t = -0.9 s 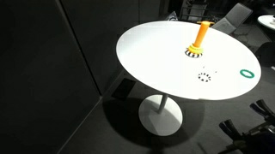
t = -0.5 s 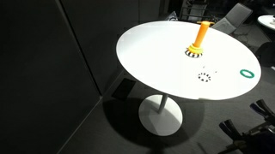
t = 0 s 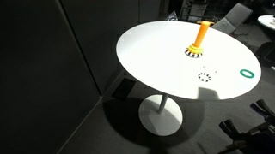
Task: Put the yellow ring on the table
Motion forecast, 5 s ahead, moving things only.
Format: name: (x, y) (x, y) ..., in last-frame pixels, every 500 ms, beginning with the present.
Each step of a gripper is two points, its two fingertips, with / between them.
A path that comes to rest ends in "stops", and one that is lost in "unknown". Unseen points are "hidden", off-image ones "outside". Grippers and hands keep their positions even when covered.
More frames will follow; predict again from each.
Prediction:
gripper: outside/(271, 61) (262, 38)/(242, 42) (249, 32)/(228, 36) (244, 31)/(223, 35) (242, 31)/(221, 34) (233, 36)/(213, 38) (225, 38)/(207, 39) (217, 41)/(200, 42) (209, 43)/(193, 44) (206, 45)/(191, 46) (203, 47)/(189, 48)

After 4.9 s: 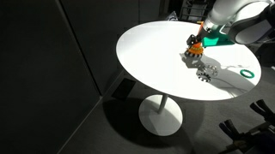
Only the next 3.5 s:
yellow ring: (196, 48) (194, 47) (195, 40) (197, 32) (201, 31) (207, 31) (203, 47) (197, 62)
orange stacking peg with striped base: (198, 42) (196, 41) (194, 41) (193, 42) stops
gripper: (204, 47)/(190, 48) (200, 46)/(190, 47) (200, 42)/(190, 43) (202, 33)/(191, 33) (208, 23)/(196, 21) (212, 28)/(199, 27) (222, 38)/(204, 37) (233, 39)/(213, 40)

